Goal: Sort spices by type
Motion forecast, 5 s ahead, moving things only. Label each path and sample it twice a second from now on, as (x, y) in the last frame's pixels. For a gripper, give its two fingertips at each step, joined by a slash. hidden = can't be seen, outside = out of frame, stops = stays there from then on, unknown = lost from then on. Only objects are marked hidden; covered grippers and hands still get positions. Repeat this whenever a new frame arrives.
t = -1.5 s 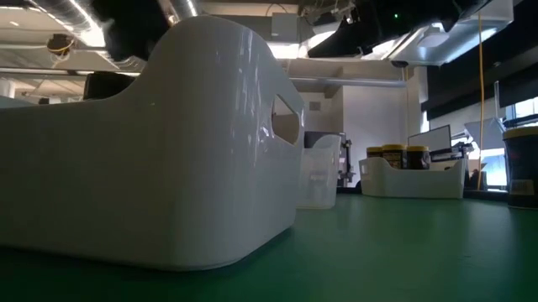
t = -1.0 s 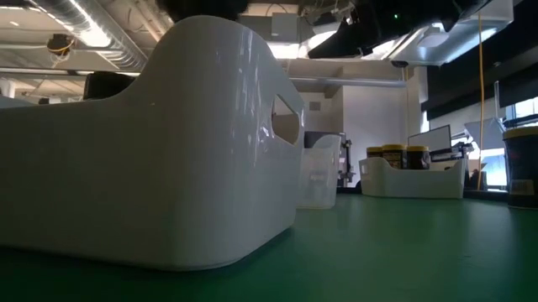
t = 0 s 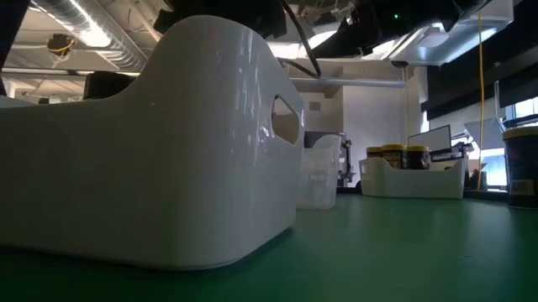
left gripper: (231, 138)/(206, 138) (210, 131)/(187, 131) (189, 123)/(168, 123) (141, 152)/(113, 152) (133, 157)/(108, 157) (148, 144)/(124, 144) (170, 135)/(149, 135) (179, 141)/(158, 141) (183, 152)/(163, 152) (184, 156)/(165, 156) (185, 154)/(167, 154)

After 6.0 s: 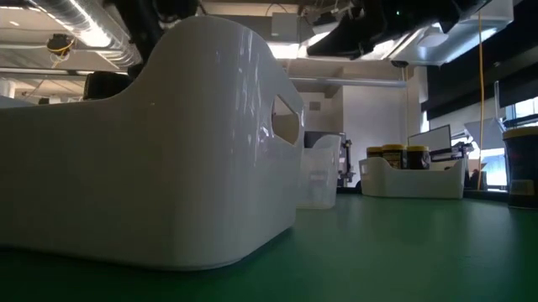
yellow-lidded onion seasoning can: hidden hidden (340, 65) (344, 101) (351, 149) (345, 151) (345, 151) (345, 151) (345, 151) (348, 149) (376, 112)
left gripper: (189, 96)/(170, 96) (227, 59)/(206, 59) (321, 51)/(291, 56) (350, 82)/(320, 85) (355, 128)/(328, 126) (309, 91)/(290, 88) (189, 75)/(172, 75) (183, 84)/(166, 84) (177, 92)/(160, 92) stops
right gripper: (306, 51)/(310, 55) (315, 51)/(323, 54) (366, 52)/(375, 54) (382, 61)/(390, 60) (387, 73)/(392, 67) (377, 42)/(401, 59) (341, 69)/(375, 81) (346, 81)/(355, 86) (351, 94)/(335, 92) (341, 106)/(336, 103) (364, 90)/(373, 89)

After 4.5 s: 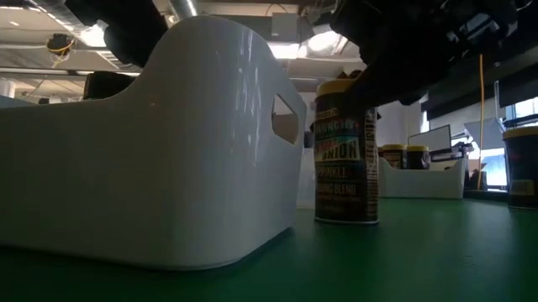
yellow-lidded onion seasoning can: (346, 151) (375, 115) (403, 101) (419, 131) (417, 157) (416, 166) (417, 169) (420, 169) (426, 169) stops
right gripper: (340, 107)/(334, 104) (363, 91)/(371, 90) (386, 94)/(405, 92) (399, 125)/(420, 121) (398, 147)/(419, 144) (398, 155)/(420, 152) (398, 157)/(423, 154) (391, 139)/(413, 134) (392, 116)/(408, 113) (411, 95)/(425, 92) (452, 91)/(471, 87)

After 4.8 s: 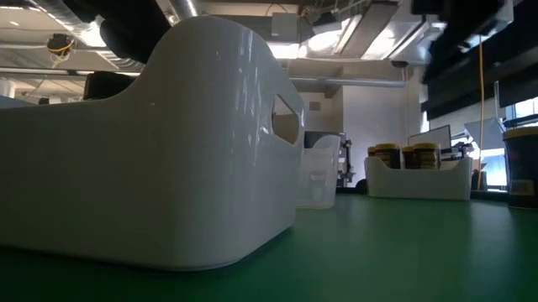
dark spice can with yellow lid: (525, 168) (525, 168) (525, 168) (525, 168) (525, 168) (525, 168) (485, 126) (445, 86) (449, 110) (451, 140) (450, 161)
right gripper: (423, 82)/(435, 79) (496, 105)/(524, 99) (507, 122)/(532, 116) (514, 138)/(535, 133) (521, 154)/(536, 150) (521, 155)/(536, 151) (479, 121)/(495, 118) (437, 90)/(455, 87) (442, 115)/(458, 111) (445, 145)/(459, 139) (445, 164)/(459, 156)

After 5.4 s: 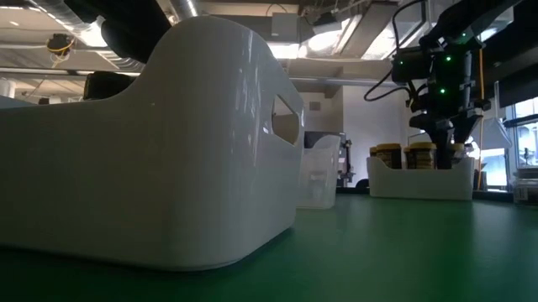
small clear spice jar: (529, 187) (529, 187) (529, 187) (529, 187) (529, 187) (529, 187) (529, 187) (529, 187) (529, 187) (520, 187) (480, 171)
right gripper: (444, 169)/(459, 158) (456, 151)/(470, 144) (468, 133)/(481, 131) (484, 122)/(495, 121) (506, 122)/(515, 117) (533, 142)/(536, 138) (534, 161)/(536, 157) (535, 175)/(536, 170) (535, 181)/(536, 175) (528, 179)/(520, 174) (492, 164)/(477, 159)

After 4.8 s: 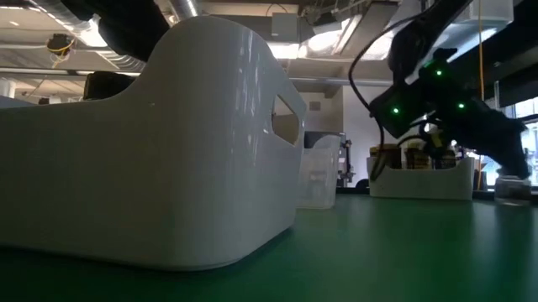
small clear spice jar: (513, 186) (431, 148) (350, 111) (326, 130) (315, 164) (309, 184) stops
left gripper: (174, 82)/(162, 82) (173, 81)/(162, 81) (172, 81)/(161, 81) (170, 80)/(160, 80) (167, 79)/(158, 79) (165, 79)/(156, 79) (165, 79)/(156, 79) (165, 79)/(156, 79) (159, 71)/(151, 72) (146, 55)/(138, 61) outside
right gripper: (523, 178)/(507, 174) (445, 143)/(432, 137) (368, 108)/(358, 101) (339, 125)/(330, 119) (322, 155)/(313, 149) (312, 173)/(302, 168) (313, 169)/(299, 164) (312, 148)/(301, 143) (323, 91)/(313, 91) (338, 45)/(335, 43) (350, 54)/(347, 51)

